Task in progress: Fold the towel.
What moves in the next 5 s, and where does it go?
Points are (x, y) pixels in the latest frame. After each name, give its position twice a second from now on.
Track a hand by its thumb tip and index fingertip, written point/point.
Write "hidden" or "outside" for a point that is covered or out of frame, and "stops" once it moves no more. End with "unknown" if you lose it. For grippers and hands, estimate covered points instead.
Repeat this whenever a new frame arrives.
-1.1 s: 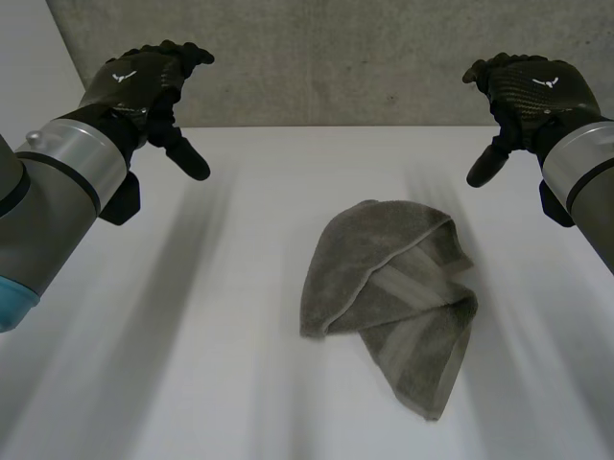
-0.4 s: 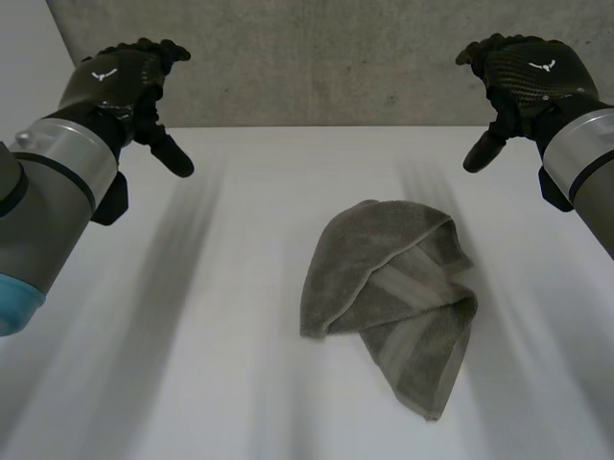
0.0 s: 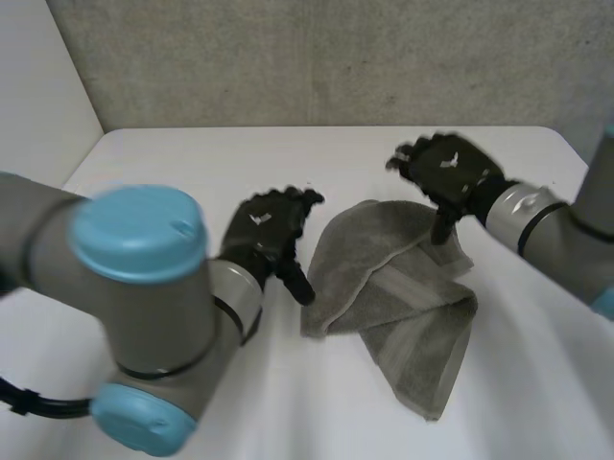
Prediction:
gray towel: (395, 295) (401, 294) (321, 56) (261, 233) (277, 245) (283, 251) (284, 253) (284, 254) (288, 246) (296, 242) (345, 237)
left hand: (308, 299)/(320, 199) (323, 309)/(329, 257) outside (237, 257)/(246, 213) (247, 303)/(269, 224) (246, 346)/(264, 254) (240, 347)/(250, 271) (228, 324)/(231, 273) (190, 309)/(196, 265) (173, 295)/(186, 247) (149, 204)/(159, 149)
right hand: (438, 240)/(390, 166) (422, 238)/(393, 203) (523, 11)/(510, 0) (413, 235)/(398, 206) (468, 261)/(455, 236) (489, 267)/(478, 244) (491, 268)/(482, 245) (490, 269)/(482, 246) (494, 268)/(485, 245) (498, 265)/(488, 242) (529, 149)/(517, 121)

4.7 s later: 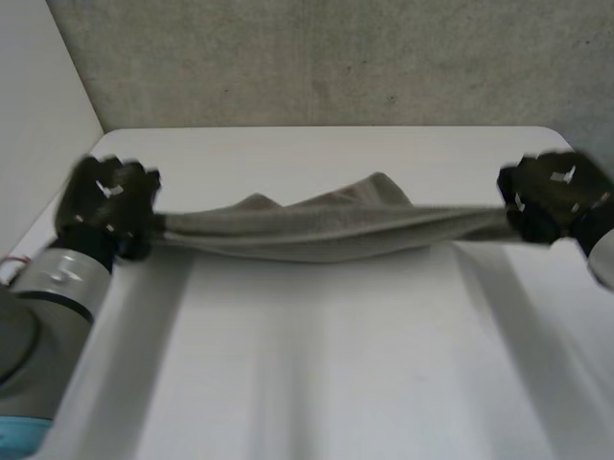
gray towel: (328, 225) (357, 245) (337, 242) (317, 238) (311, 237) (304, 232) (302, 231) (303, 230) (305, 230) stops
left hand: (142, 249)/(155, 192) (153, 174)/(161, 120) (164, 217)/(178, 175) (175, 260)/(195, 230) (158, 286)/(186, 249) (133, 279)/(155, 217) (128, 301)/(148, 246) (134, 301)/(152, 258) (142, 290)/(156, 258) (152, 281)/(162, 256) (156, 279)/(166, 257)
right hand: (516, 222)/(506, 194) (537, 101)/(524, 72) (500, 180)/(485, 152) (462, 260)/(445, 233) (461, 284)/(444, 258) (463, 287)/(447, 261) stops

